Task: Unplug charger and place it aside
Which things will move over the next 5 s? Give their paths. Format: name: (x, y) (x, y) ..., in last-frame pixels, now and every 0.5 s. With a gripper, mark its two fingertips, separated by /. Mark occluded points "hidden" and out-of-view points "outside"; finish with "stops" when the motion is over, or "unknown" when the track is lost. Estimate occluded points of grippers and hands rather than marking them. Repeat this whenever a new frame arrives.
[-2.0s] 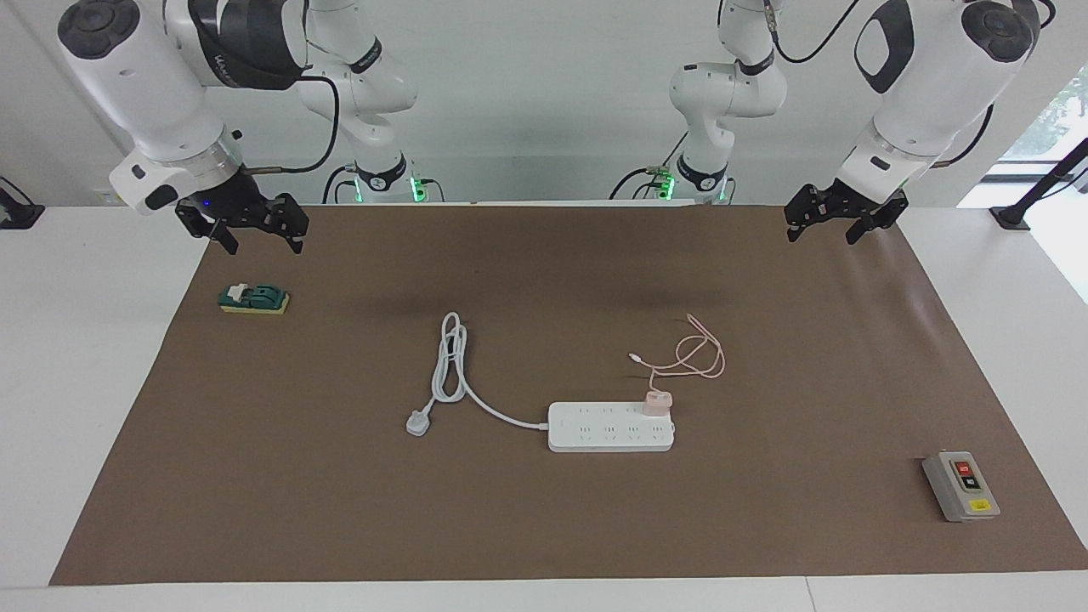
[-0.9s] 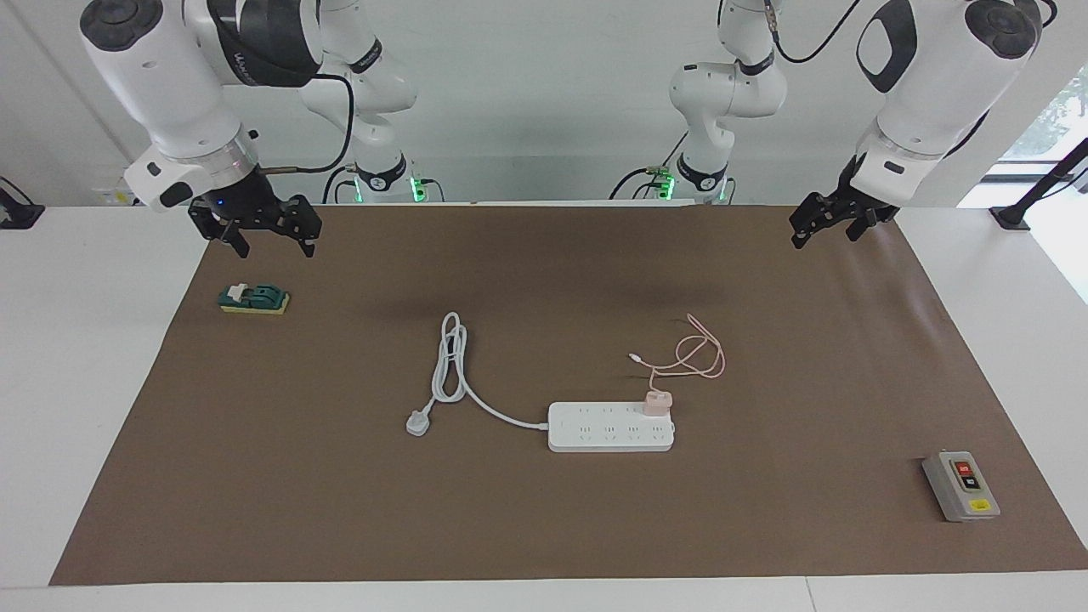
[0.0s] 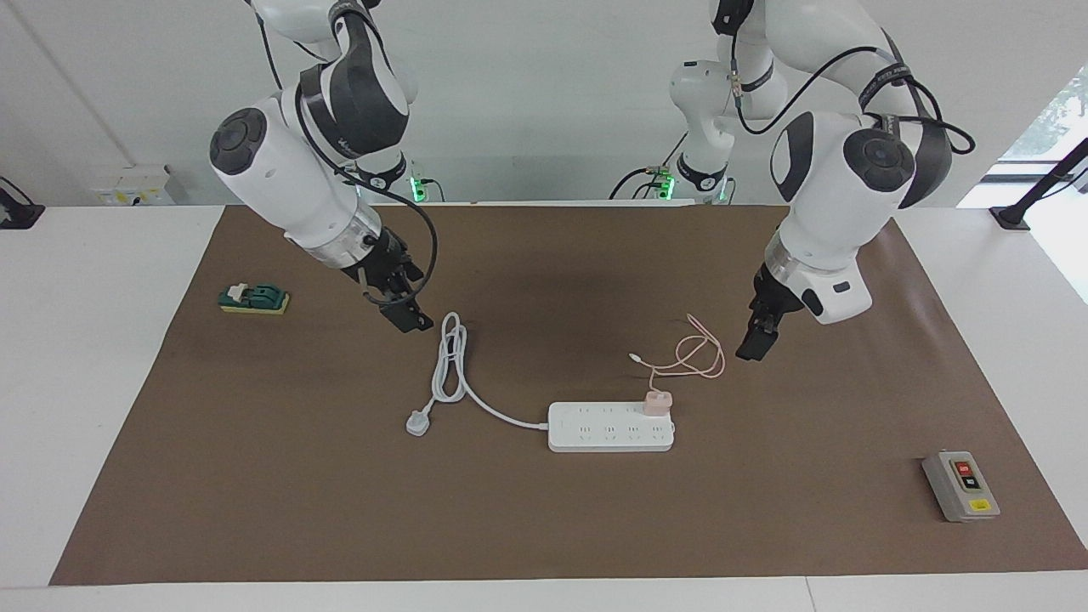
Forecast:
robot's left gripper: (749, 342)/(762, 300) (707, 410)/(709, 361) (681, 423)/(677, 374) (671, 422)/(667, 375) (661, 420)/(658, 375) (658, 419)/(655, 378) (657, 412)/(655, 384) stops
robot's right gripper: (407, 278)/(417, 321) (499, 317)/(491, 366) (520, 365)/(521, 410) (540, 387)/(544, 432) (554, 399)/(558, 445) (564, 392)/(569, 437) (572, 389)/(579, 433) (564, 395)/(573, 438) (551, 403)/(559, 447) stops

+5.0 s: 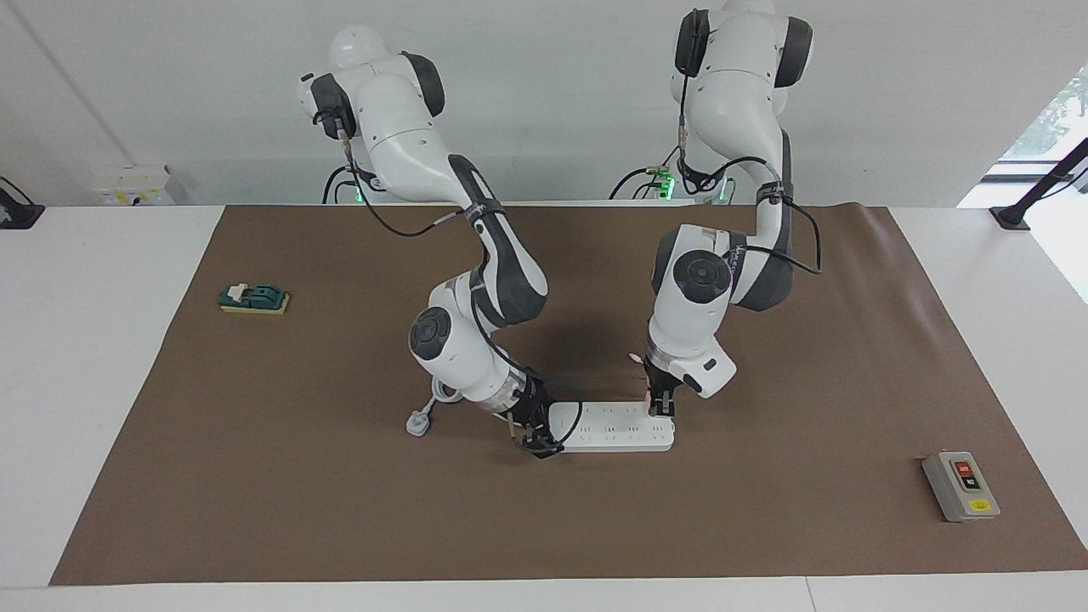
pink charger with cable: (658, 403) (659, 402) (668, 381) (714, 354) (773, 327) (821, 301) (808, 311) (794, 316) stops
robot's left gripper: (656, 412)/(655, 391) (659, 410)/(658, 395) (671, 389)/(670, 373) (718, 360)/(720, 345) (775, 336)/(787, 326) (814, 294)/(829, 291) (799, 306)/(813, 305) (789, 311)/(808, 310) (815, 295)/(855, 291) (857, 265)/(899, 259) (843, 232)/(888, 225)
robot's right gripper: (552, 408)/(558, 448) (552, 408)/(558, 448) (552, 408)/(558, 448) (557, 405)/(565, 448) (555, 396)/(562, 440) (526, 381)/(535, 424) (434, 330)/(471, 357) (314, 289)/(369, 300) (275, 237)/(332, 241) (272, 257)/(329, 261) (294, 251)/(353, 252)

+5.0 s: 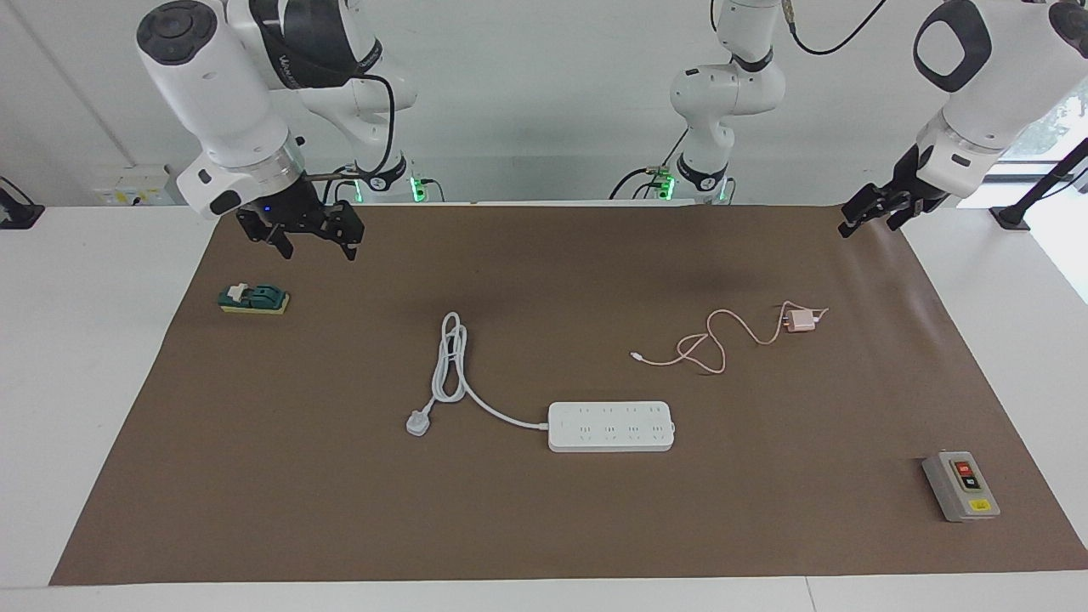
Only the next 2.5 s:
robot's left gripper: (846, 232)/(891, 225) (837, 231)/(887, 225) (829, 240)/(880, 236) (817, 239)/(871, 240) (820, 243)/(874, 244) (822, 247)/(877, 248)
robot's right gripper: (292, 254)/(350, 255) (281, 247)/(340, 249) (272, 247)/(330, 251) (258, 255)/(318, 256) (231, 269)/(293, 266) (229, 263)/(291, 260)

